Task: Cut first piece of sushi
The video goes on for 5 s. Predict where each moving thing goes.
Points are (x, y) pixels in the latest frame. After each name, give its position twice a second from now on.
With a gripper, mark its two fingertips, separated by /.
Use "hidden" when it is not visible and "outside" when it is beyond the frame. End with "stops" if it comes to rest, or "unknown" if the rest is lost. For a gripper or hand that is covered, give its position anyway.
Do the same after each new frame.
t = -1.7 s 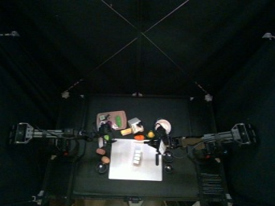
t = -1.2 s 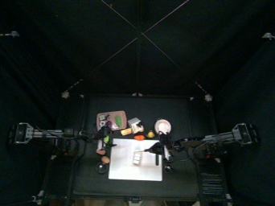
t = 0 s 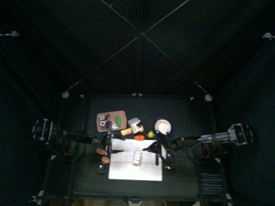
robot's left gripper: (125, 141)/(123, 151) (127, 142)/(125, 153) (127, 143)/(125, 154) (127, 143)/(125, 153) (127, 141)/(125, 152) (129, 143)/(128, 153) (131, 145)/(129, 155) (132, 146)/(129, 156) (132, 147)/(129, 157) (133, 145)/(130, 154) (132, 147)/(130, 152)
robot's right gripper: (149, 151)/(149, 147) (148, 151)/(148, 148) (148, 150)/(148, 147) (149, 147)/(149, 145) (147, 150)/(147, 146) (146, 152)/(147, 148) (146, 153)/(147, 150) (147, 155)/(147, 151) (147, 156)/(148, 153) stops

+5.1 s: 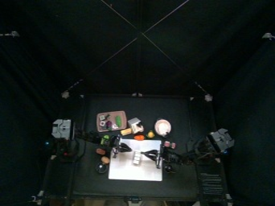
robot's left gripper: (132, 148)/(131, 152) (132, 149)/(131, 152) (133, 150)/(132, 153) (133, 152)/(132, 155) stops

